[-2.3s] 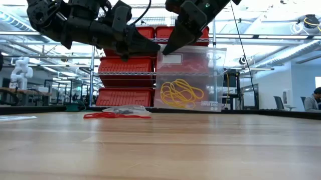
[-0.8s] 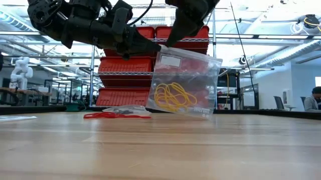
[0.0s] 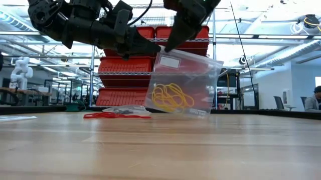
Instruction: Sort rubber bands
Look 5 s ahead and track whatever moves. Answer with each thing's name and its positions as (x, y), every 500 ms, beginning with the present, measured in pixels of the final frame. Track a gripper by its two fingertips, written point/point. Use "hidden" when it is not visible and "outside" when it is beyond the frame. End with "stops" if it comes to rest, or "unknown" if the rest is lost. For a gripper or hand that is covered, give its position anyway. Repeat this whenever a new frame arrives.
clear zipper bag with yellow bands: (184, 82) (177, 86) (193, 89) (190, 86) (187, 85) (186, 85) stops
yellow rubber bands: (172, 98) (162, 100) (178, 105) (175, 102) (173, 102) (171, 101) (171, 101) (169, 101) stops
robot's left gripper: (160, 49)/(160, 49) (160, 50)/(160, 50) (160, 49)/(160, 49) (162, 48)/(163, 44) (171, 52)/(173, 47) (172, 52)/(173, 51) (172, 52)/(172, 52) (171, 49)/(171, 49) stops
robot's right gripper: (166, 51)/(166, 51) (175, 57)/(175, 57) (190, 64)/(190, 64) (186, 57)/(186, 57) (185, 57)/(185, 57) (183, 55)/(183, 55) (187, 57)/(187, 57) (201, 62)/(201, 62) (213, 66)/(213, 66) (221, 67)/(221, 67) (223, 68)/(223, 68)

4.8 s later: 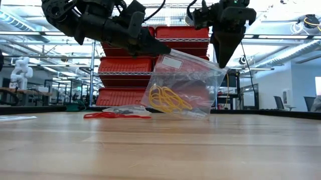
clear zipper bag with yellow bands: (185, 85) (184, 85) (179, 90) (170, 99) (165, 109) (172, 114) (176, 114) stops
yellow rubber bands: (169, 100) (167, 99) (165, 102) (160, 107) (158, 112) (163, 114) (168, 114) stops
empty clear zipper bag: (11, 118) (11, 118) (11, 118) (11, 118) (11, 118) (11, 118) (11, 118) (11, 118) (9, 119) (46, 124) (71, 127)
robot's left gripper: (170, 51)/(170, 51) (170, 51)/(170, 51) (169, 53)/(169, 53) (161, 72)/(161, 72) (156, 81)/(157, 81) (147, 78)/(149, 78) (119, 67)/(119, 67) (41, 94)/(41, 94) outside (26, 123)/(26, 123) (104, 101)/(104, 101)
robot's right gripper: (221, 67)/(221, 67) (224, 68)/(224, 68) (221, 65)/(220, 65) (211, 56)/(210, 57) (189, 76)/(189, 75) (174, 103)/(174, 103) (180, 107)/(180, 107) (182, 76)/(182, 76) (181, 71)/(181, 71) (215, 58)/(215, 58) (167, 56)/(167, 56)

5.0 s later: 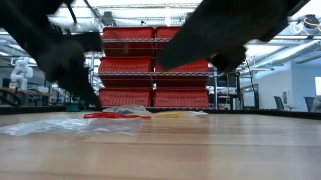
empty clear zipper bag: (71, 127) (71, 129) (80, 131) (88, 133) (90, 131) (90, 129) (90, 129) (90, 129) (90, 129) (90, 129) (123, 105)
robot's left gripper: (104, 101)/(104, 101) (100, 122)/(100, 122) (73, 124)/(73, 124) (37, 119)/(37, 119) (23, 117)/(23, 117) outside outside outside outside outside outside
robot's right gripper: (167, 56)/(167, 56) (108, 142)/(108, 142) (184, 128)/(184, 128) (232, 82)/(232, 82) (172, 128)/(172, 128) (197, 105)/(197, 105) (202, 84)/(202, 84) (141, 68)/(141, 68) (53, 63)/(77, 72) (27, 110)/(50, 104) (71, 128)/(74, 126)

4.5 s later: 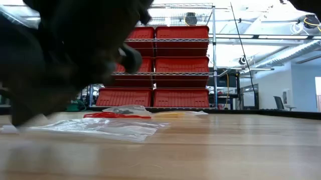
empty clear zipper bag: (90, 129) (123, 105) (155, 81) (179, 66) (178, 61) (166, 62) (176, 66) (192, 70) (208, 75) (204, 81) (201, 84)
robot's left gripper: outside outside (37, 53)/(36, 53) outside (107, 3)/outside outside outside (152, 31)/(152, 31) (171, 39)/(171, 39) (173, 51)/(173, 51) (173, 57)/(173, 57)
robot's right gripper: (27, 110)/(50, 104) (71, 128)/(74, 126) (124, 67)/(124, 67) outside outside outside outside (187, 2)/(187, 2) (205, 33)/(205, 33) (179, 32)/(180, 35) (173, 44)/(175, 47)

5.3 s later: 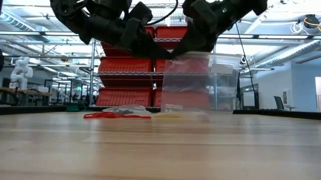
robot's right gripper: (173, 55)/(174, 57) (172, 55)/(173, 57) (175, 58)/(175, 58) (191, 60)/(191, 60) (214, 63)/(214, 63) (223, 67)/(223, 67) (232, 60)/(232, 60) (234, 53)/(234, 56) (200, 43)/(200, 44) (192, 51)/(192, 51) (193, 51)/(193, 51)

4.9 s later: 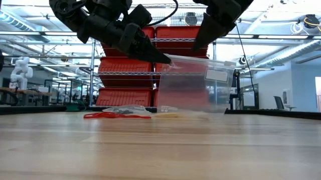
empty clear zipper bag: (195, 87) (194, 89) (186, 89) (190, 88) (195, 88) (194, 86) (189, 84) (183, 82) (180, 80) stops
robot's left gripper: (169, 62)/(169, 62) (169, 62)/(169, 62) (170, 61)/(170, 61) (169, 62)/(169, 62) (169, 62)/(169, 62) (169, 62)/(169, 62) (172, 57)/(172, 57) (173, 54)/(173, 54) stops
robot's right gripper: (192, 50)/(192, 50) (196, 62)/(196, 62) (194, 64)/(194, 64) (188, 60)/(188, 60) (189, 61)/(189, 61) (193, 64)/(193, 64) (183, 62)/(183, 62) (187, 79)/(187, 79) (174, 69)/(176, 72) (170, 67)/(174, 71) (171, 73)/(171, 73)

